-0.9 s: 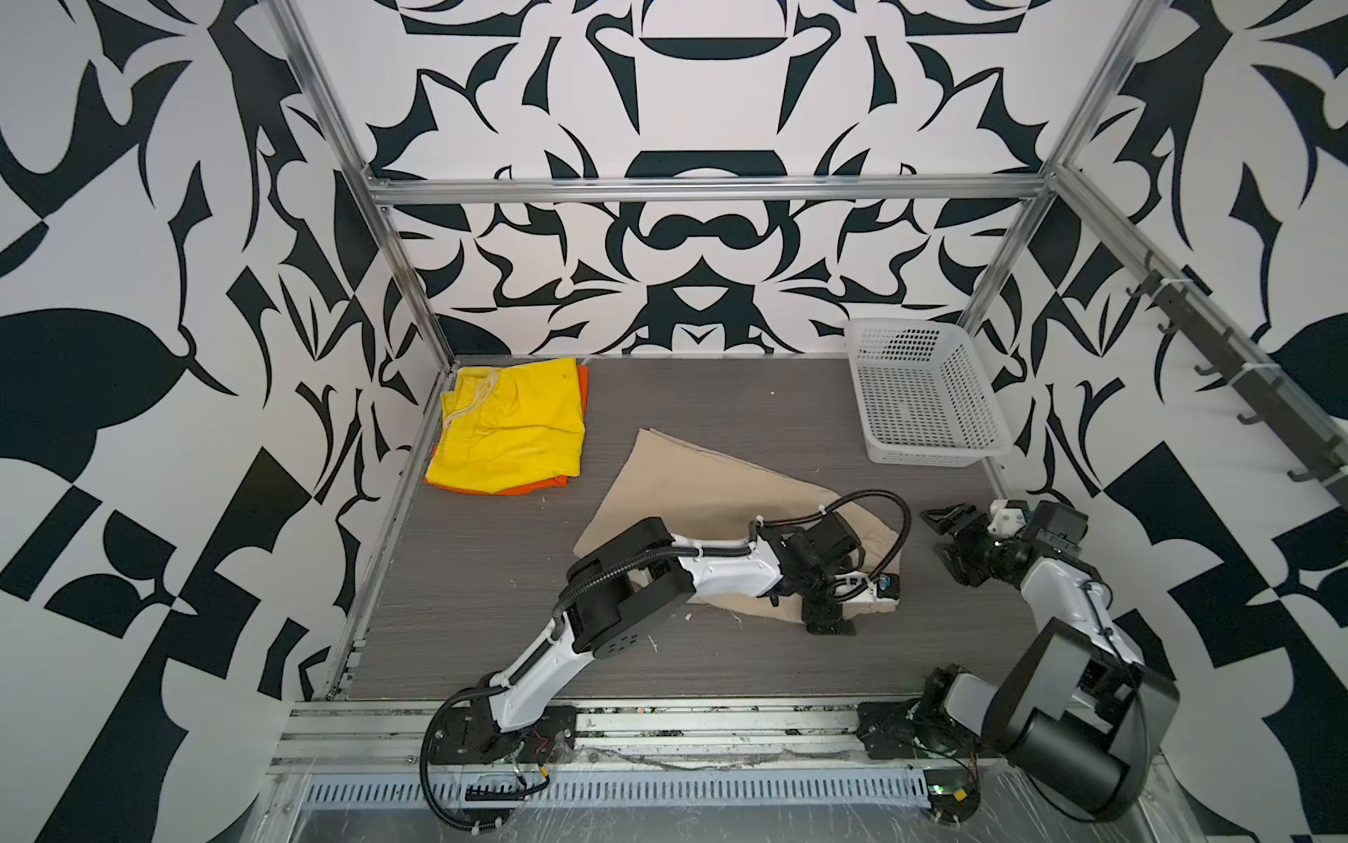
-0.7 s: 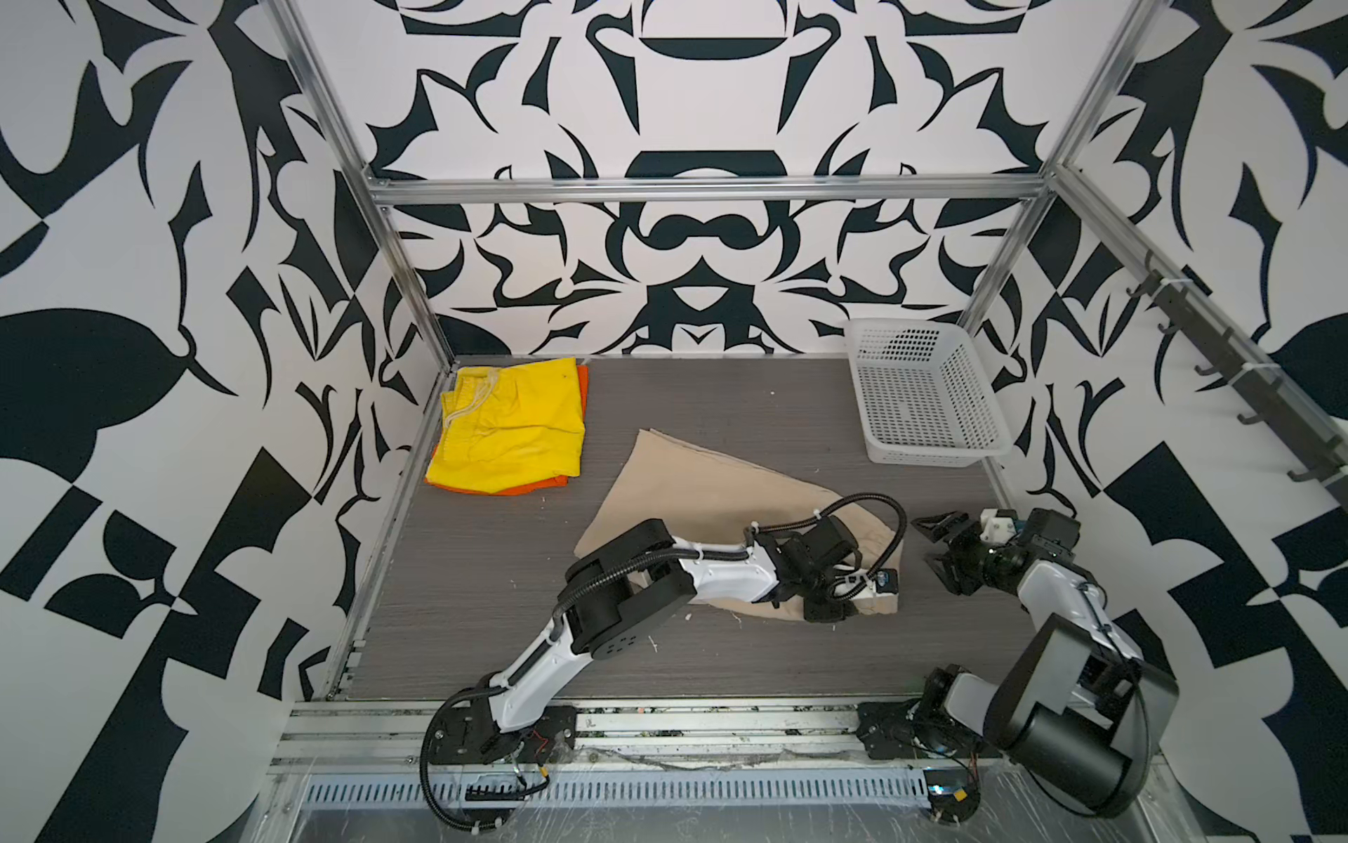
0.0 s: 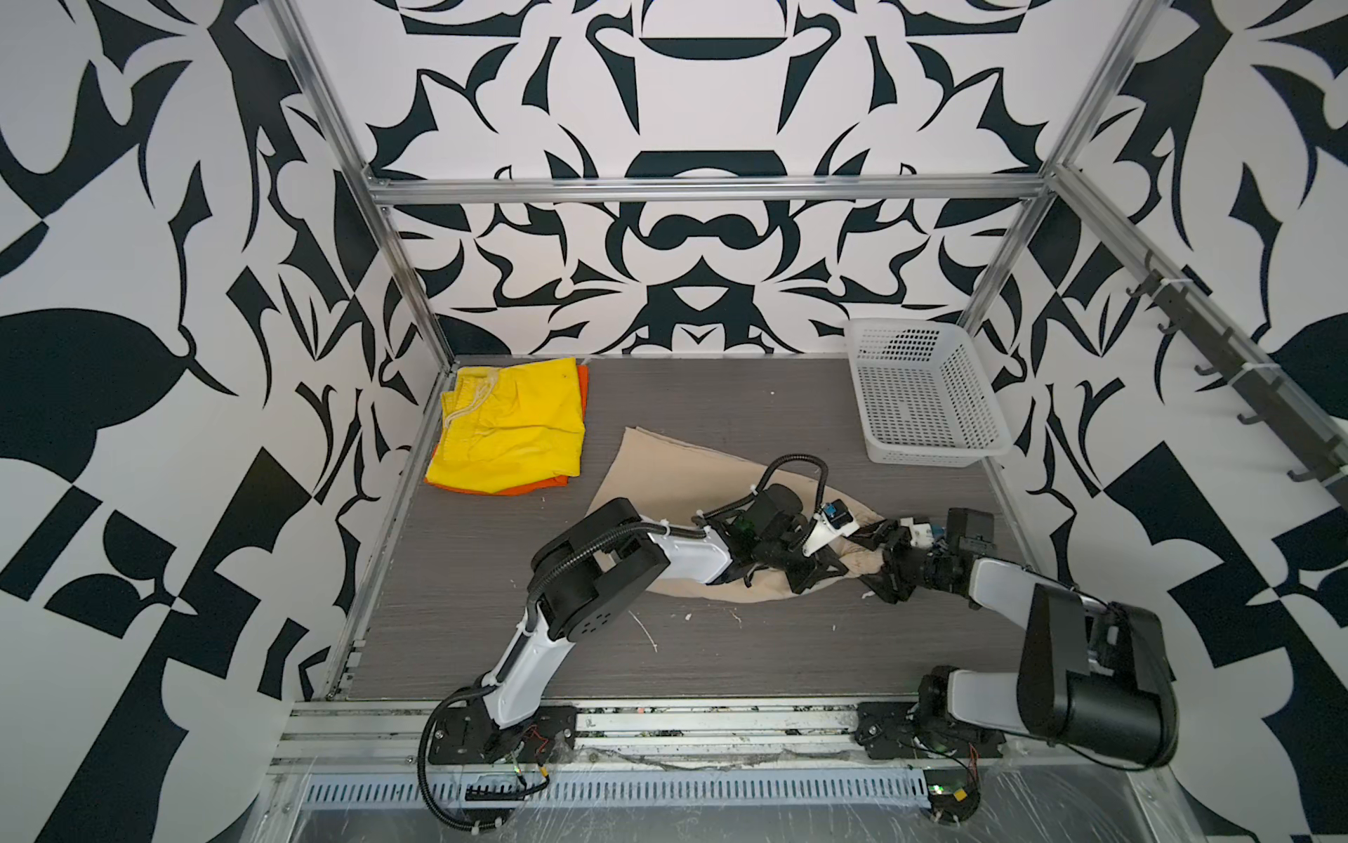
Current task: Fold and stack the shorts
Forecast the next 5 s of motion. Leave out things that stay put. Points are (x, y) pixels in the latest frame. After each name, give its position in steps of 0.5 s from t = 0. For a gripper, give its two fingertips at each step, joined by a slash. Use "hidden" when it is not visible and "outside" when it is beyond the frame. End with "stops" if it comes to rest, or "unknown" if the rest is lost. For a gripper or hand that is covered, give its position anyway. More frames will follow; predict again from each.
tan shorts: (714, 518) (765, 525) (794, 518) (775, 523) (756, 528) (750, 529) (750, 529) (750, 528) (751, 523) (739, 510) (676, 470)
robot's left gripper: (845, 567)/(848, 572) (807, 503)/(827, 520) (688, 519)/(714, 515) (685, 527)/(704, 524) (681, 522)/(703, 518) (638, 511)/(668, 496) (657, 537)/(682, 513) (683, 528)/(703, 505) (698, 525)/(706, 515) (700, 483)/(705, 481) (662, 431)/(669, 431)
robot's right gripper: (843, 535)/(852, 569) (878, 513)/(882, 517) (873, 461)/(878, 462) (797, 456)/(803, 456) (726, 482)/(747, 478) (706, 477)/(743, 474) (714, 526)/(730, 526) (714, 526)/(722, 528) (714, 525)/(720, 526) (758, 476)/(773, 480) (787, 524)/(804, 529)

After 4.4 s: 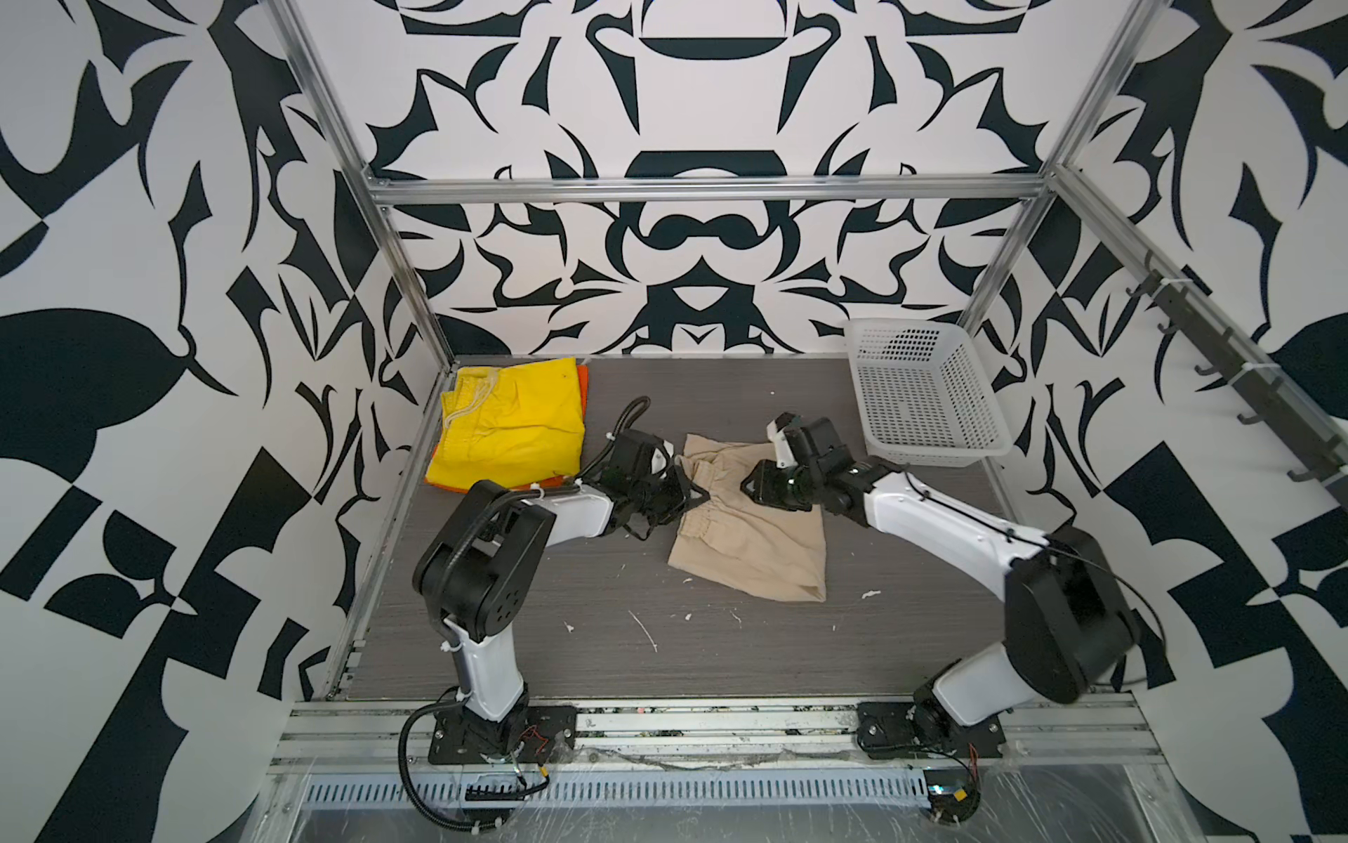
tan shorts: (752, 518) (689, 478) (626, 437) (562, 396) (543, 402) (522, 409) (517, 414) (516, 415) (508, 415) stops
robot's left gripper: (703, 497)/(707, 494) (673, 440)/(679, 440) (611, 395)/(617, 396) (561, 352)/(568, 353) (531, 347)/(538, 348) (479, 382)/(492, 382) (446, 350)/(492, 349) (484, 388)/(522, 383) (467, 411)/(503, 399) (469, 390)/(511, 371) (469, 358)/(531, 351)
robot's right gripper: (744, 485)/(758, 488) (785, 519)/(802, 524) (791, 530)/(807, 535) (791, 530)/(808, 535) (790, 532)/(807, 537) (790, 532)/(807, 537) (791, 525)/(808, 530) (786, 520)/(803, 524) (782, 521)/(799, 525) (787, 514)/(805, 518) (870, 442)/(925, 453)

